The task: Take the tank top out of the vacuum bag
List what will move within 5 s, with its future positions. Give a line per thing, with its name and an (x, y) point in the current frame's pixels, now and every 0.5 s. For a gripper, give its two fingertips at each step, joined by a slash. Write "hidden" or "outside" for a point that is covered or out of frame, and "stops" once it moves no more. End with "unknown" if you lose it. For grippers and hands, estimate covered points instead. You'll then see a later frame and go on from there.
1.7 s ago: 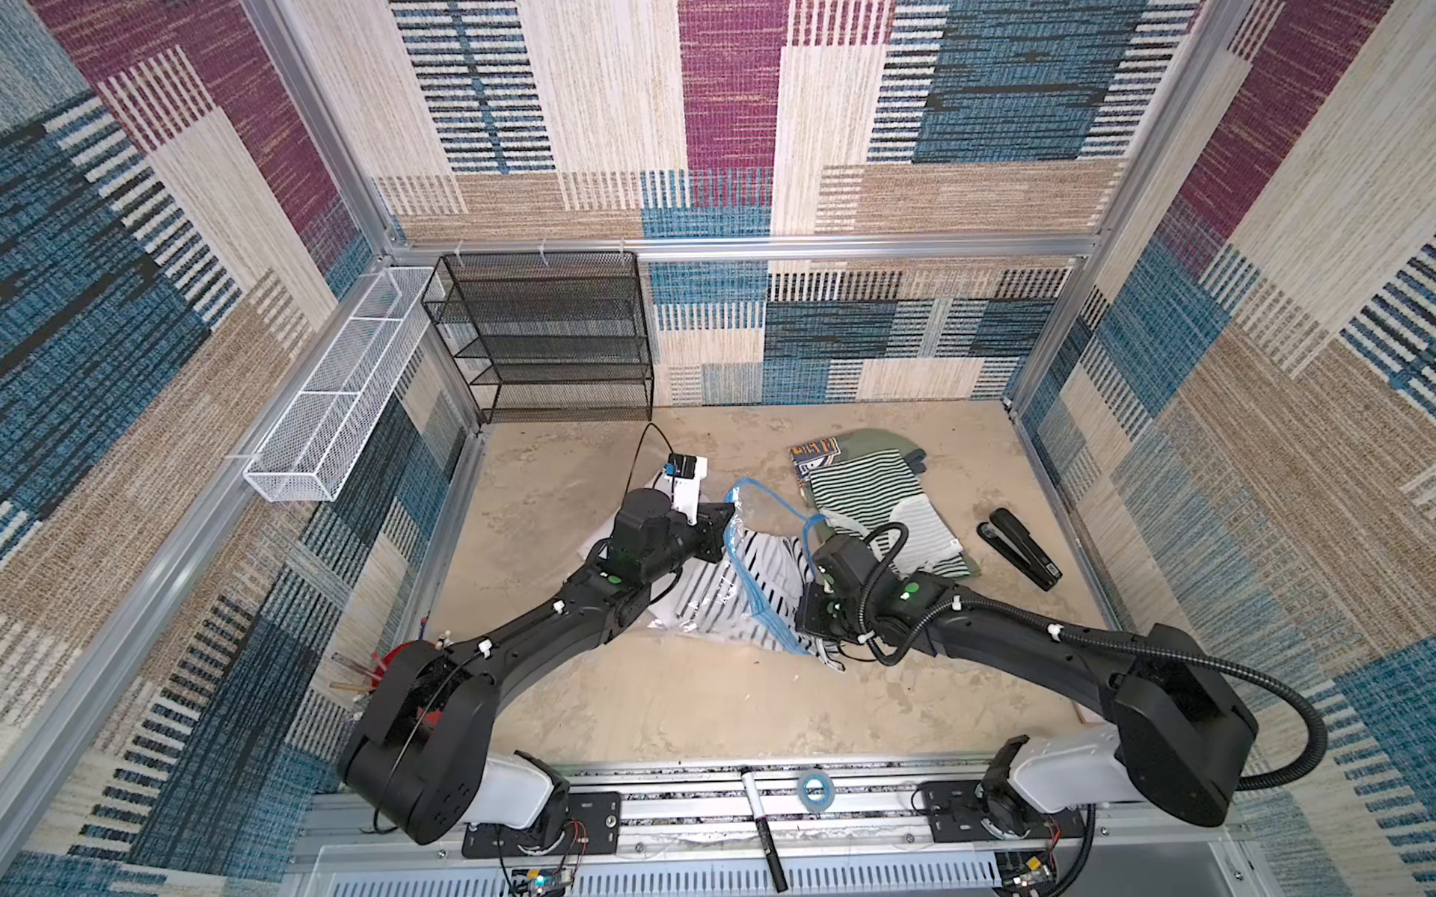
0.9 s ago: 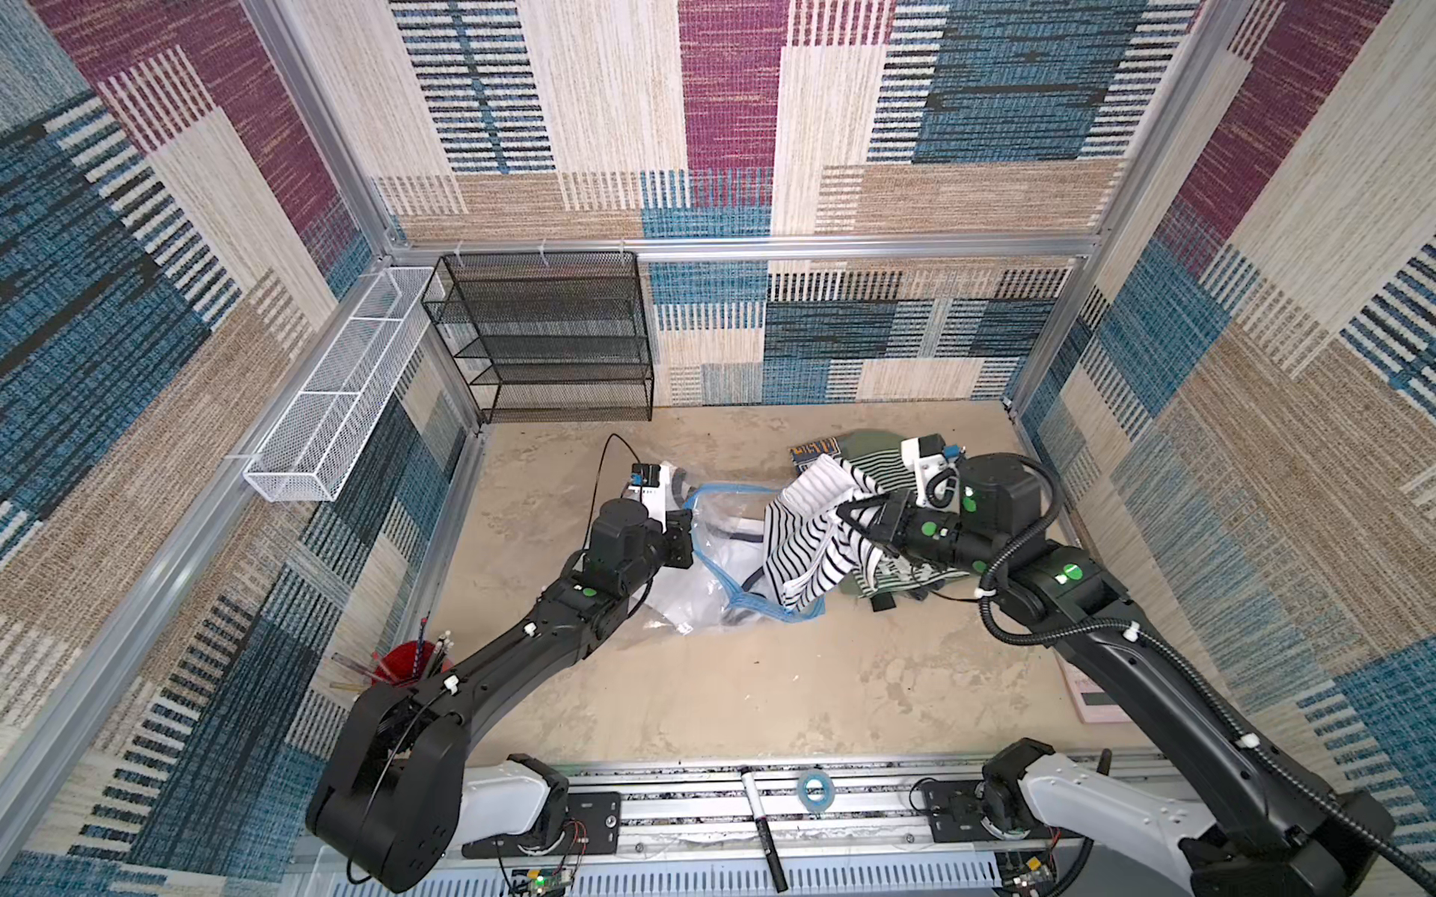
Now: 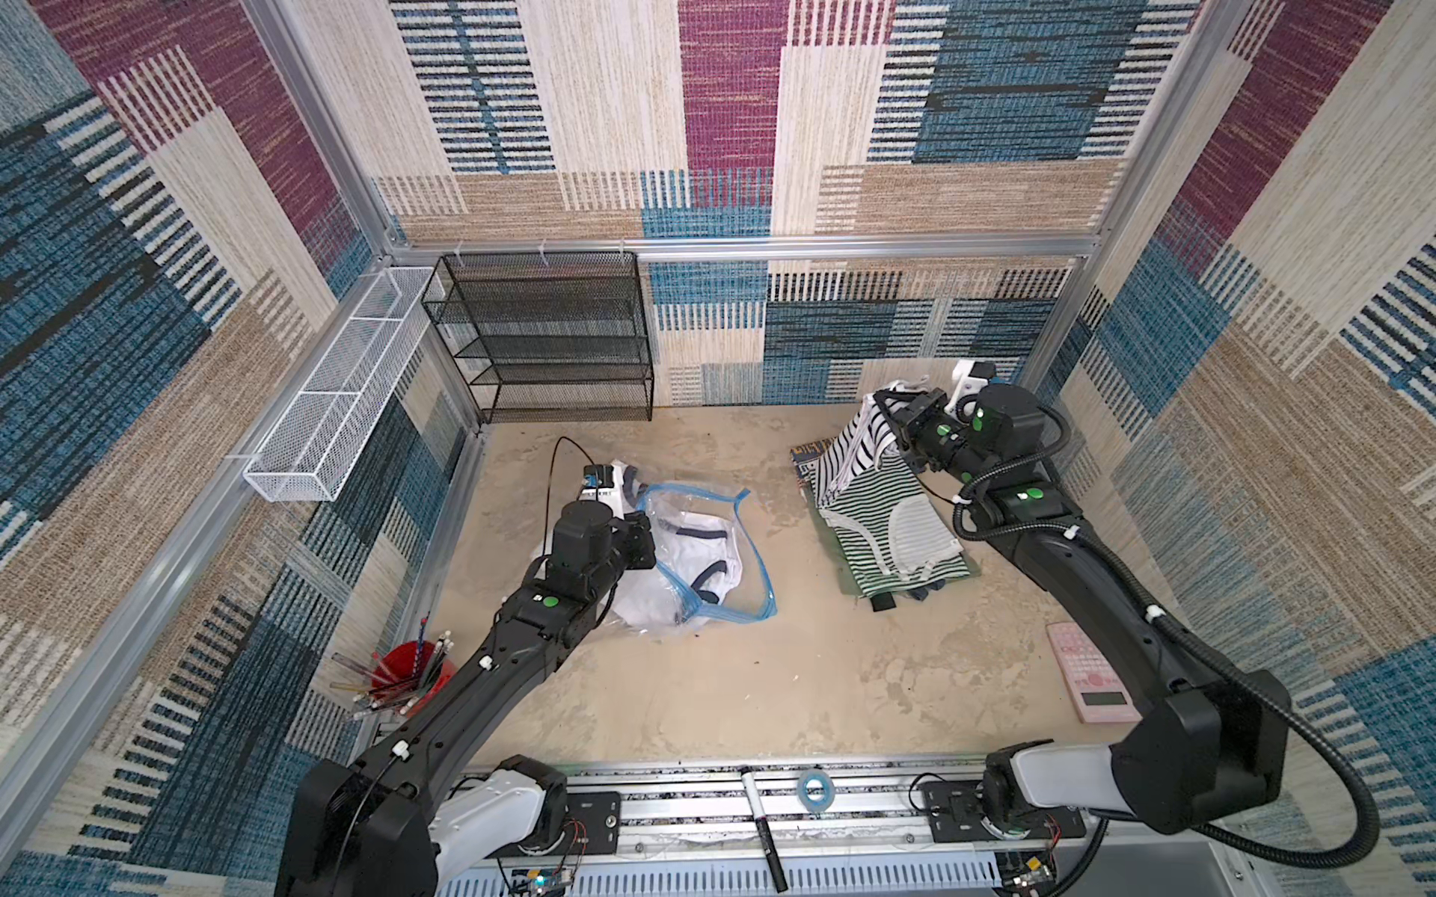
black-and-white striped tank top: (859, 449) (871, 427) (878, 426) (874, 465) (873, 499) (877, 518) (880, 524) stops
robot's right gripper: (878, 393)/(879, 395) (884, 375)/(885, 378) (878, 463)/(878, 465) (883, 500)/(883, 503) (891, 523)/(892, 526) (896, 538)/(912, 575) (883, 488)/(916, 507) (821, 479)/(847, 477) (827, 486)/(844, 483) (846, 481)/(848, 480) (839, 463)/(841, 463)

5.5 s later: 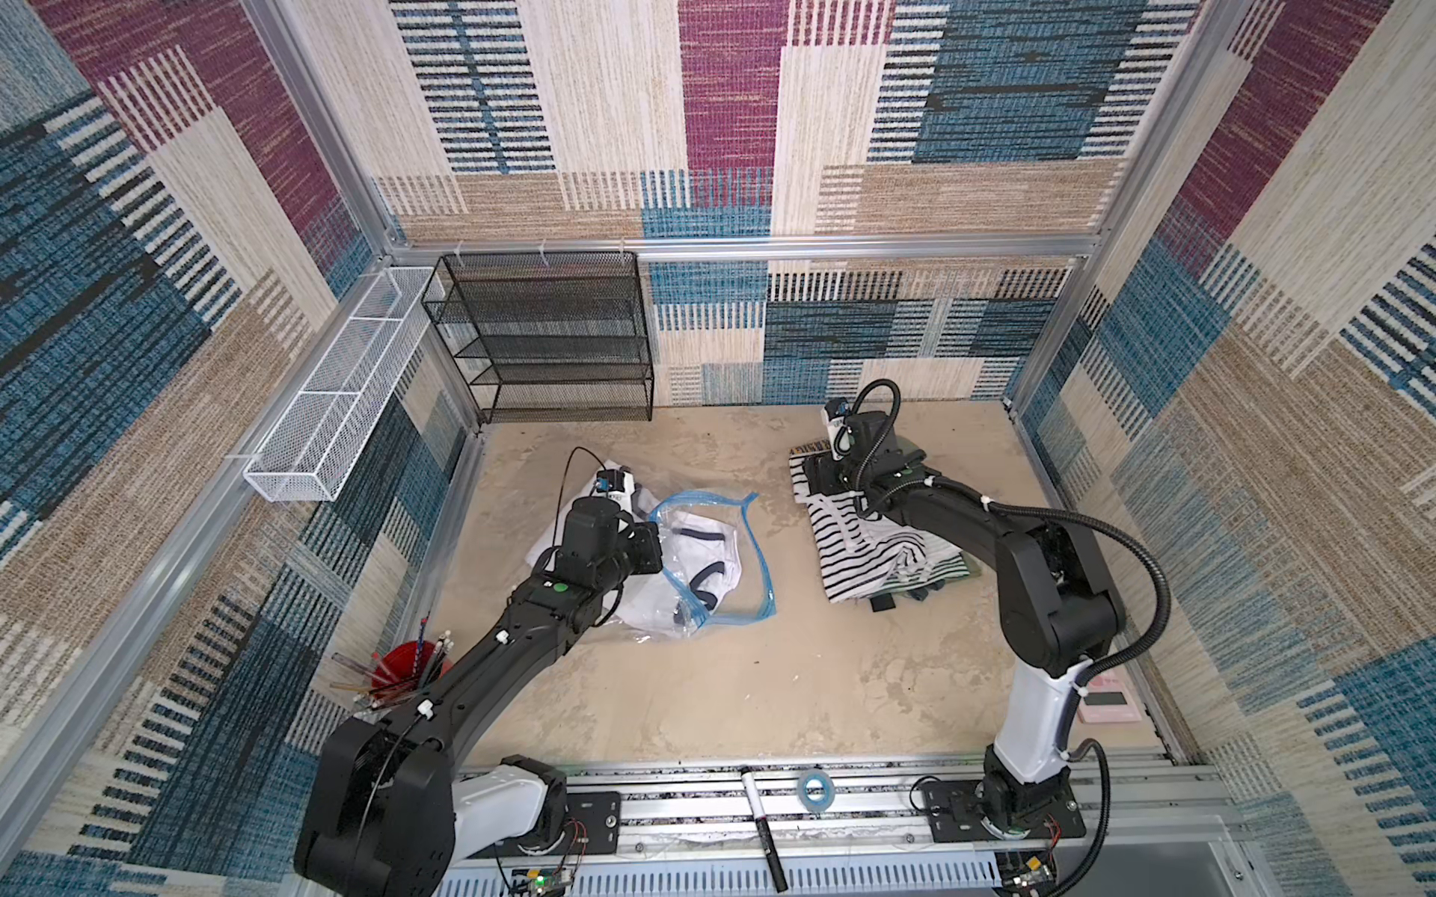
robot's right gripper: (805, 464)/(845, 454) (889, 509)/(925, 522) (885, 530)/(892, 533) (903, 500)/(905, 501) (922, 522)/(958, 536) (926, 530)/(953, 539) (922, 550)/(933, 555) (916, 526)/(935, 531) (965, 554)/(985, 559) (934, 558)/(954, 565) (943, 552)/(945, 553)

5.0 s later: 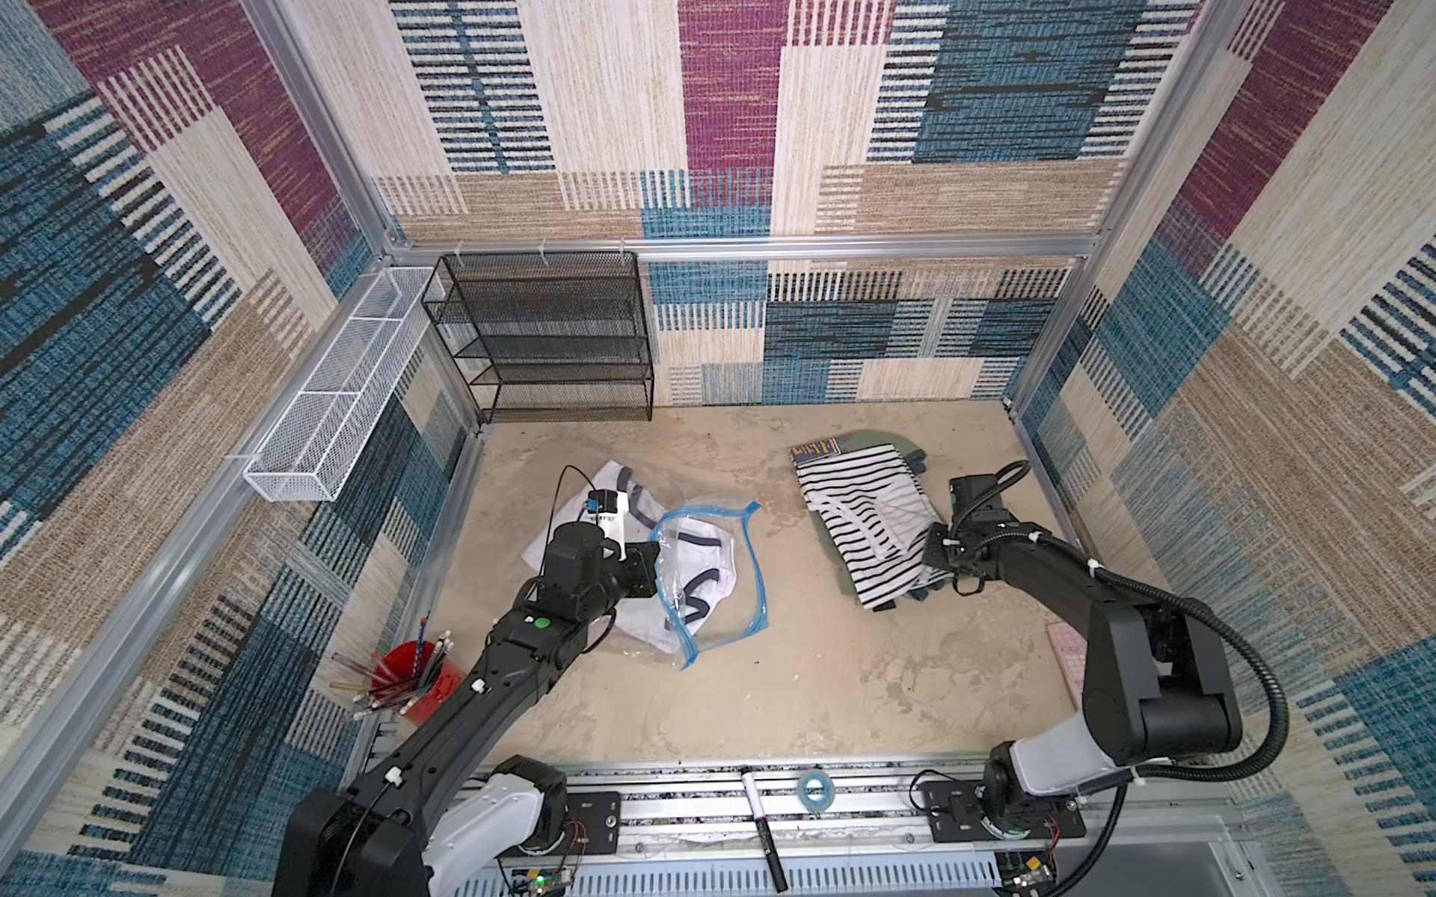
clear vacuum bag with blue zipper: (637, 558) (637, 560) (637, 561) (637, 561) (635, 559) (631, 560) (637, 557) (662, 538) (664, 549) (661, 550) (653, 552)
robot's left gripper: (657, 547)/(658, 547) (655, 547)/(656, 547) (659, 549)/(660, 549) (660, 545)/(660, 545) (656, 536)/(657, 536) (655, 533)/(656, 533) (677, 517)/(679, 517) (695, 487)/(696, 487) (706, 501)/(707, 501) (705, 501)/(706, 501) (708, 513)/(708, 513)
robot's right gripper: (943, 552)/(945, 553) (948, 563)/(949, 563) (960, 559)/(961, 559) (932, 537)/(973, 541) (900, 561)/(927, 564) (879, 517)/(923, 525) (828, 536)/(856, 543) (785, 540)/(800, 543) (732, 573)/(745, 572) (711, 588)/(726, 585) (699, 582)/(733, 584)

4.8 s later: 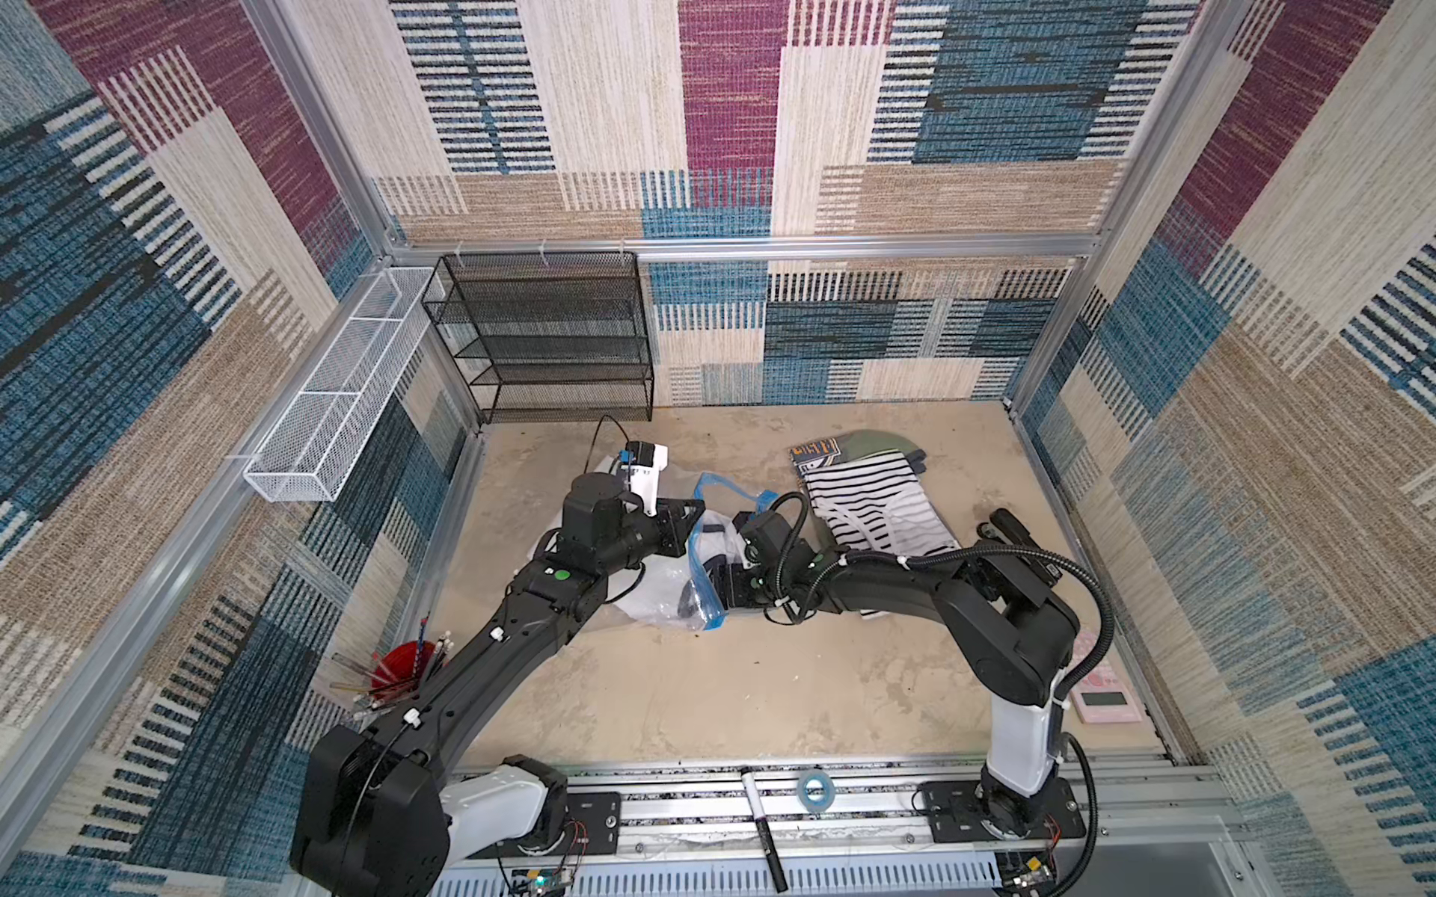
white tank top with navy trim: (648, 563) (632, 552) (633, 556) (666, 568) (685, 571) (705, 574) (709, 574) (705, 572) (706, 567) (728, 553) (809, 516)
robot's left gripper: (703, 506)/(704, 506) (724, 523)/(724, 523) (719, 526)/(720, 526) (702, 517)/(703, 517) (699, 532)/(700, 532) (700, 535)/(701, 535) (700, 536)/(701, 536) (703, 538)/(703, 538) (693, 536)/(694, 536) (671, 527)/(672, 527) (662, 527)/(663, 527)
robot's right gripper: (703, 593)/(738, 592) (695, 573)/(718, 575) (708, 571)/(710, 571) (733, 563)/(735, 562) (765, 537)/(767, 537) (784, 580)/(794, 581) (767, 594)/(791, 596) (744, 589)/(768, 592) (742, 577)/(744, 577) (760, 534)/(762, 534) (846, 462)/(847, 464)

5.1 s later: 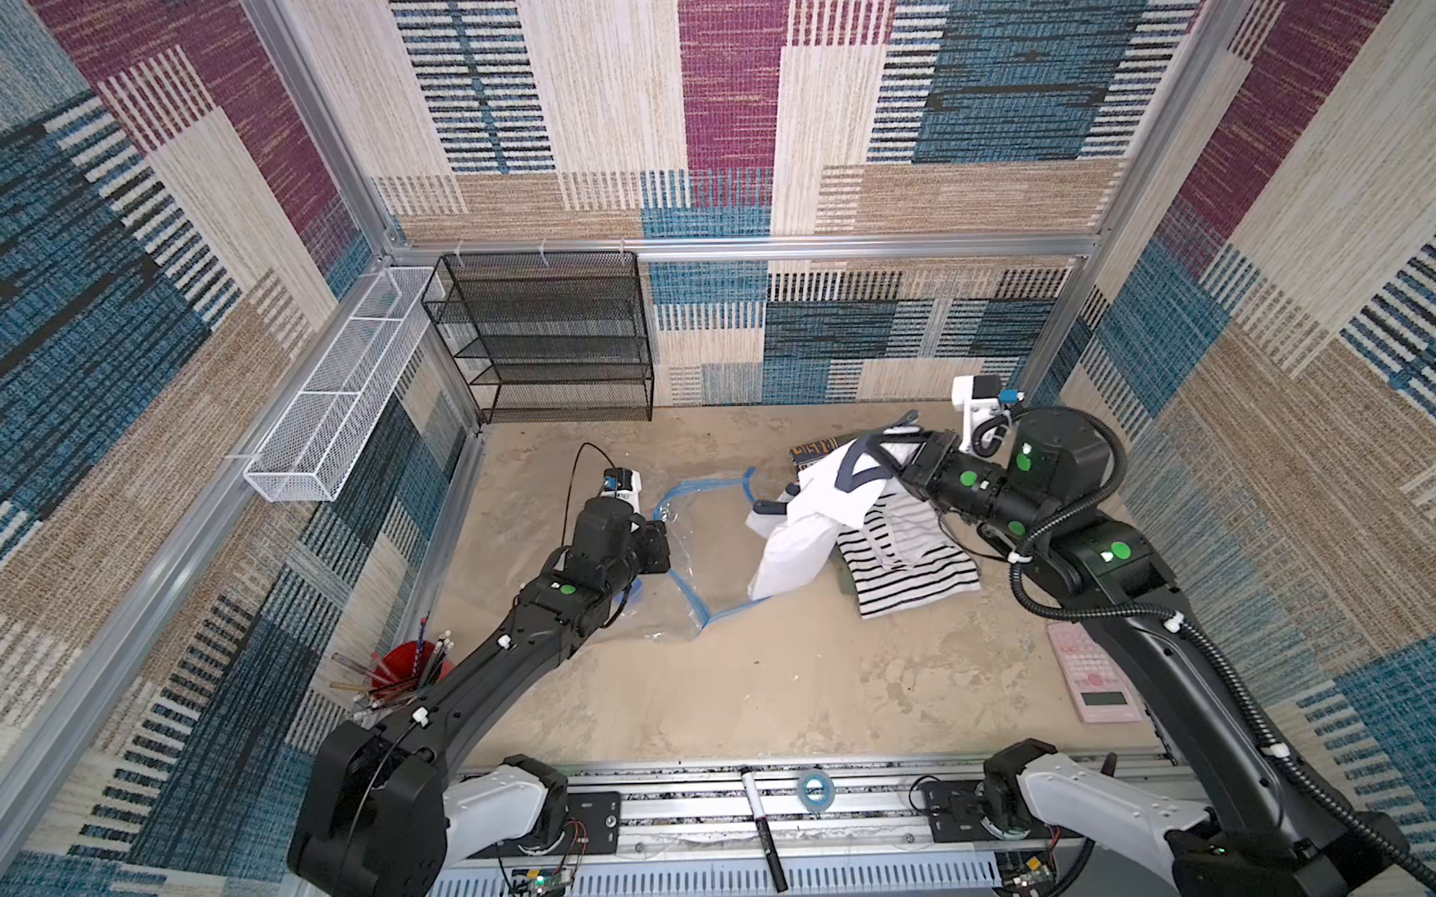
white tank top with navy trim: (826, 509) (864, 463) (876, 422) (861, 410) (850, 409) (857, 445) (864, 476) (869, 498) (872, 515) stops
robot's right gripper: (870, 439)/(872, 440) (914, 397)/(915, 399) (891, 337)/(893, 339) (880, 326)/(882, 328) (874, 362)/(875, 363) (889, 451)/(890, 453) (900, 469)/(901, 472) (898, 518)/(899, 521) (899, 550)/(912, 566) (944, 527)/(975, 552) (958, 582)/(971, 598)

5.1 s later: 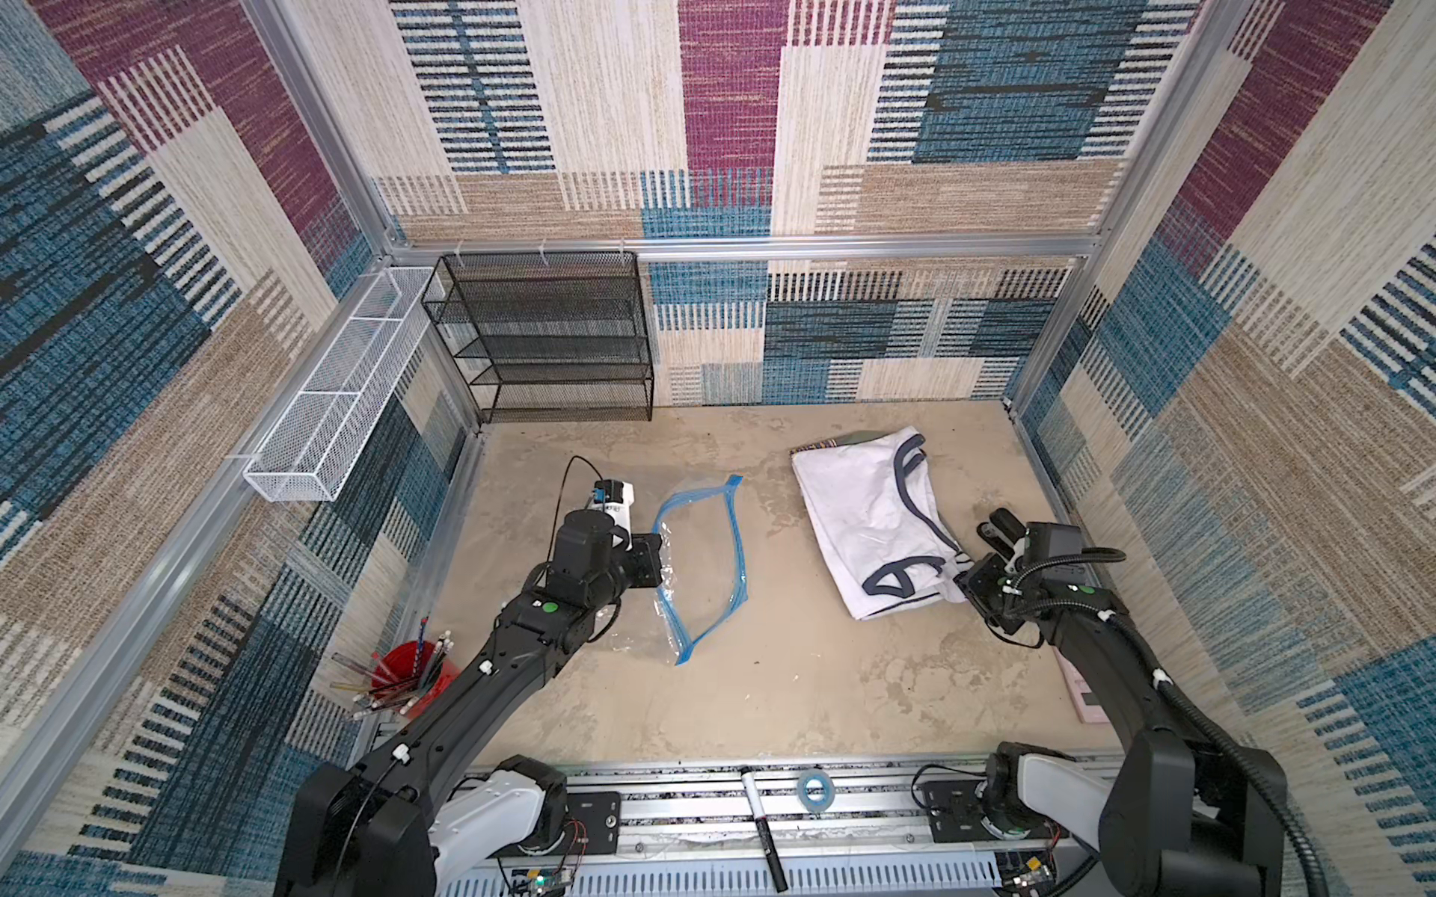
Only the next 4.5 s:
robot's left gripper: (659, 539)/(660, 539) (656, 539)/(657, 539) (655, 540)/(656, 540) (654, 540)/(655, 540) (654, 540)/(655, 540) (654, 541)/(655, 541) (649, 542)/(650, 542) (650, 544)/(651, 544) (661, 537)/(661, 537) (687, 516)/(688, 516)
robot's right gripper: (956, 578)/(968, 593) (958, 567)/(971, 581) (954, 572)/(962, 580) (954, 571)/(955, 572) (952, 571)/(962, 580) (942, 571)/(944, 572) (962, 530)/(964, 531) (988, 547)/(1003, 558) (919, 494)/(939, 507) (896, 459)/(911, 473)

